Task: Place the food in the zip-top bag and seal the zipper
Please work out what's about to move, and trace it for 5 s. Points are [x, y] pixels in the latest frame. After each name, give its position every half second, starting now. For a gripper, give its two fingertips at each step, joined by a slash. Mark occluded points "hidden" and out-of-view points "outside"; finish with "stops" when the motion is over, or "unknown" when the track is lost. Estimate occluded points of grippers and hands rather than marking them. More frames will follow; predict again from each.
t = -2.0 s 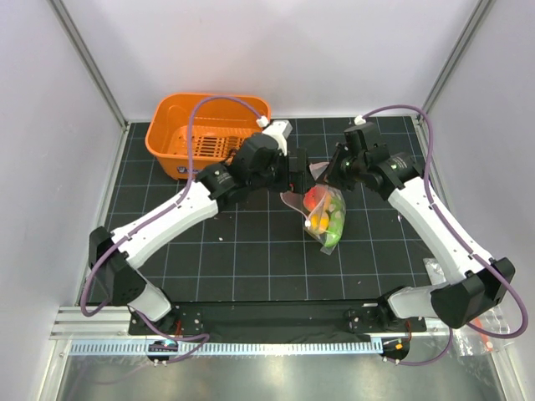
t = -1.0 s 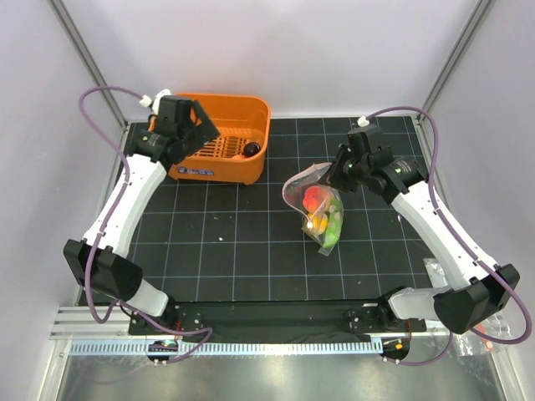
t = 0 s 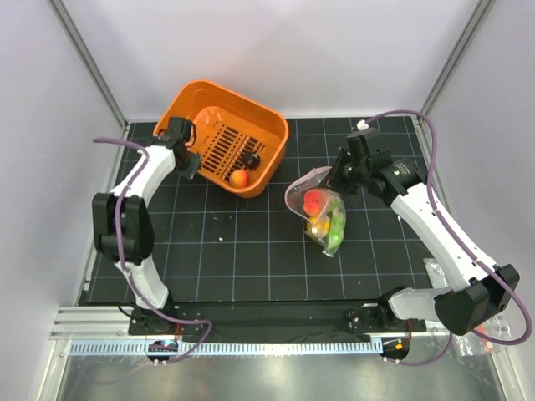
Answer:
orange plastic basket: [223, 137] [220, 155] [222, 157] [214, 161] stops
orange-red peach: [239, 179] [243, 200] [242, 199] [229, 200] [229, 200] [229, 201] [227, 201] hidden [234, 189] [243, 167] [287, 160]
dark purple plum: [252, 160] [258, 194] [257, 199] [244, 198] [244, 199] [244, 199] [242, 199] hidden [247, 196] stops
robot's left gripper: [197, 173]/[197, 172] [197, 193]/[198, 192] [195, 188]/[196, 186] [179, 192]/[186, 179] [165, 174]/[190, 155] [198, 166]/[227, 161] [219, 197]/[247, 199] [225, 213]/[243, 216] [230, 192]/[246, 195] [235, 169]/[252, 171] [281, 160]/[296, 162]

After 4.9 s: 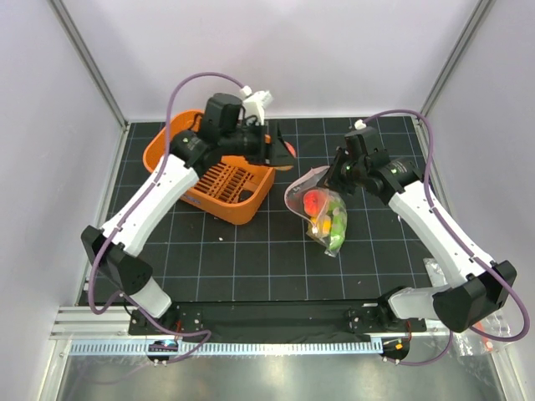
orange-red peach: [284, 155] [311, 194] [313, 203] [313, 210] stops
dark purple plum: [246, 197] hidden hidden [246, 197] [245, 199] [243, 201] [241, 201] [237, 201] [248, 188] [253, 185] [256, 184]
robot's left gripper: [281, 160]/[296, 162] [306, 195]/[322, 198] [304, 200]/[331, 205] [279, 175]/[308, 178] [219, 174]/[249, 173] [218, 202]/[247, 202] [225, 216]/[253, 216] [233, 217]/[245, 217] [236, 170]/[240, 170] [228, 173]/[256, 171] [237, 186]/[262, 186]
robot's right gripper: [320, 184]/[320, 184] [324, 180]/[324, 181] [329, 183]/[330, 183] stops

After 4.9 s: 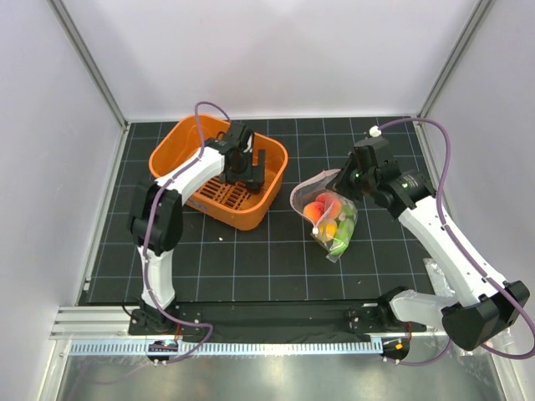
clear zip-top bag with toy food: [326, 212] [326, 213] [327, 213] [328, 213] [329, 213] [330, 213] [332, 213] [336, 212] [356, 218] [309, 212] [304, 215]
orange-red peach: [314, 212] [315, 213] [315, 214] [317, 215] [319, 216] [322, 217] [321, 217] [324, 216] [345, 232] [294, 216] [289, 218]
dark purple plum: [254, 185] [267, 174] [280, 163] [292, 170] [304, 192] [315, 213] [317, 205] hidden hidden [308, 214] [309, 219]
robot's left gripper: [236, 184]/[262, 184] [243, 182]/[256, 183] [258, 152]/[270, 153] [307, 186]/[317, 189] [303, 208]/[325, 214] [285, 192]/[312, 199] [297, 205]/[297, 205] [320, 193]/[320, 193] [348, 226]/[349, 227] [287, 198]/[287, 198] [282, 203]/[282, 203]
robot's right gripper: [329, 186]/[330, 186] [330, 188]/[330, 188] [329, 188]/[329, 188] [328, 187]/[328, 187] [330, 187]/[331, 187] [333, 187]/[333, 188] [330, 193]/[330, 193] [339, 193]/[340, 193] [350, 183]/[350, 183] [328, 194]/[328, 194] [305, 204]/[319, 198]

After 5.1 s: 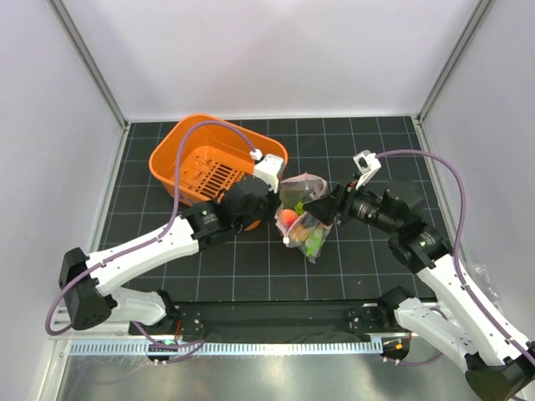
clear zip-top bag with toy food: [304, 216] [296, 212] [291, 206] [289, 204] [288, 222] [286, 246] [283, 268] [283, 275] [283, 272] [293, 267] [304, 254]
orange-red peach: [288, 218] [281, 216] [279, 216] [282, 224] [283, 241] [278, 263] [275, 287] [274, 288] [276, 289] [285, 285] [295, 270]
dark purple plum: [309, 220] hidden hidden hidden hidden hidden hidden hidden hidden [311, 265] [320, 250]
robot's left gripper: [280, 200]/[280, 200] [269, 196]/[269, 196] [265, 194]/[265, 194] [264, 194]/[264, 194] [251, 192]/[278, 203] [266, 184]/[292, 204] [292, 208]/[300, 244] [309, 241]/[304, 269] [306, 263]/[306, 264] [302, 240]/[302, 241] [295, 225]/[295, 226]
robot's right gripper: [304, 205]/[317, 198] [274, 238]/[286, 226] [264, 254]/[277, 234] [281, 226]/[281, 226] [297, 222]/[297, 222] [295, 244]/[295, 244] [292, 262]/[292, 262] [292, 267]/[292, 267] [294, 266]/[295, 266] [317, 248]/[317, 247] [324, 236]/[334, 224]

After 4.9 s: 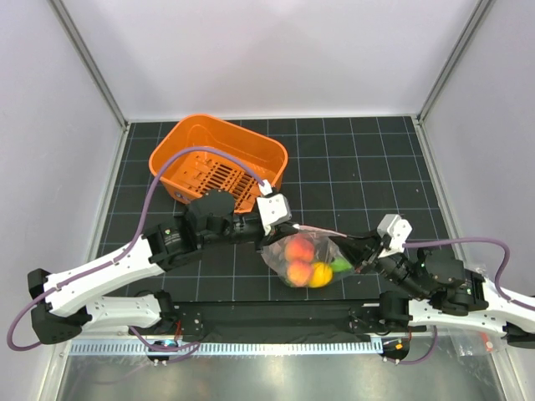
clear zip-top bag with toy food: [308, 256] [287, 249] [285, 253] [294, 254] [315, 243] [313, 237] [309, 227] [311, 200] [287, 193] [274, 247] [269, 286]
orange-red peach: [299, 272] [278, 262] [280, 268] [291, 272] [314, 260] [307, 256] [300, 248] [302, 224] [286, 219] [273, 254] [271, 278]
dark purple plum: [324, 251] [302, 243] [301, 248] [308, 250] [330, 240] [324, 236] [321, 234] [319, 209] [304, 206] [296, 233] [292, 254]
robot's left gripper: [297, 227]/[297, 228] [292, 228]/[293, 229] [293, 238]/[293, 239] [287, 226]/[287, 227] [285, 217]/[286, 218] [278, 207]/[278, 207] [277, 200]/[277, 201] [284, 160]/[285, 160] [244, 165]/[245, 165] [215, 177]/[244, 173] [202, 186]/[231, 186]
robot's right gripper: [328, 233]/[329, 232] [298, 249]/[313, 224] [299, 235]/[301, 232] [320, 222]/[320, 222] [348, 210]/[349, 210] [348, 211]/[354, 208] [332, 216]/[357, 204] [357, 209]/[382, 203] [351, 210]/[377, 204] [347, 210]/[375, 204] [321, 212]/[356, 203]

